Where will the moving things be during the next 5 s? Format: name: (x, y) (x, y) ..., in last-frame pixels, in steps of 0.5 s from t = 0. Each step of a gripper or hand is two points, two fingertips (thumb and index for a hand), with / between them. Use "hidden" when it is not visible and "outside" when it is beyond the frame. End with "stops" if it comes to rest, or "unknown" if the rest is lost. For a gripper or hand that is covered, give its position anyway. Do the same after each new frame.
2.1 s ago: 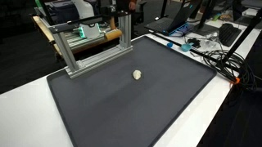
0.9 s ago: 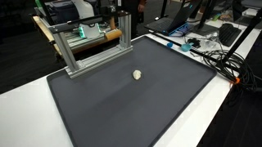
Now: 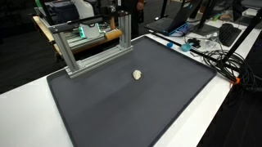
gripper: outside outside outside outside (102, 1)/outside (105, 6)/(119, 3) (104, 11)/(119, 8) (104, 11)/(118, 8) (103, 9)/(117, 6) (105, 9)/(118, 6) (107, 10)/(115, 8)

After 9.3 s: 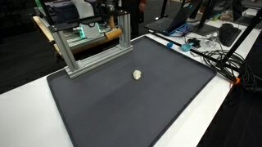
wooden dough roller: (112, 25) (112, 25) (112, 25) (112, 25) (113, 25) (113, 25) (113, 25) (114, 25) (118, 25) (122, 26) (133, 32)
human hand: (140, 9)/(141, 11) (139, 9)/(141, 11) (139, 9)/(141, 11) (139, 9)/(141, 12) (139, 9)/(141, 12) (139, 9)/(141, 12) (140, 9)/(141, 12) (140, 9)/(142, 11) (139, 9)/(141, 11) (139, 9)/(141, 12) (149, 13)/(151, 15)
gripper: (106, 11)/(116, 9) (106, 11)/(118, 8) (106, 11)/(117, 9) (106, 11)/(120, 8) (107, 12)/(117, 10) (107, 12)/(116, 10) (107, 12)/(118, 9) (107, 12)/(114, 10) (107, 12)/(114, 10) (114, 11)/(122, 9) (129, 17)/(137, 16)

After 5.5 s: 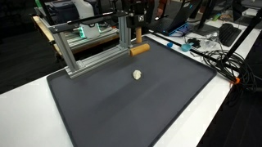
wooden dough roller: (138, 37) (143, 48) (139, 57) (137, 59) (136, 60) (137, 62) (140, 64) (140, 65) (137, 63) (131, 61) (132, 58)
gripper: (134, 22)/(142, 21) (142, 34)/(150, 32) (136, 47)/(144, 46) (135, 48)/(143, 46) (133, 51)/(141, 49) (135, 52)/(143, 50) (137, 54)/(145, 52) (137, 54)/(145, 53) (136, 53)/(143, 51) (130, 53)/(136, 51) (130, 50)/(137, 48)

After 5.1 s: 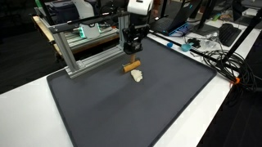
wooden dough roller: (132, 58) (136, 61) (140, 64) (144, 64) (152, 54) (146, 55) (140, 56) (137, 59) (138, 62) (139, 66) (134, 69)
gripper: (130, 49)/(137, 46) (135, 51)/(143, 49) (137, 54)/(145, 52) (141, 56)/(149, 55) (148, 39)/(156, 36) (144, 40)/(149, 37) (142, 43)/(145, 38) (140, 46)/(140, 40) (144, 52)/(143, 47) (142, 57)/(142, 51) (138, 57)/(138, 52)

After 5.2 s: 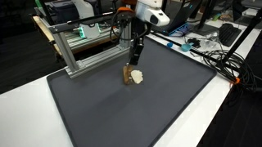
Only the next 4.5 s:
wooden dough roller: (131, 70) (135, 67) (138, 66) (140, 66) (142, 67) (144, 67) (152, 63) (149, 51) (140, 43) (126, 43)
gripper: (134, 59)/(134, 54) (137, 54)/(137, 49) (141, 54)/(140, 49) (142, 55)/(141, 50) (147, 56)/(145, 50) (148, 56)/(147, 50) (157, 54)/(156, 48) (149, 39)/(151, 34) (137, 23)/(141, 19) (122, 35)/(127, 31)

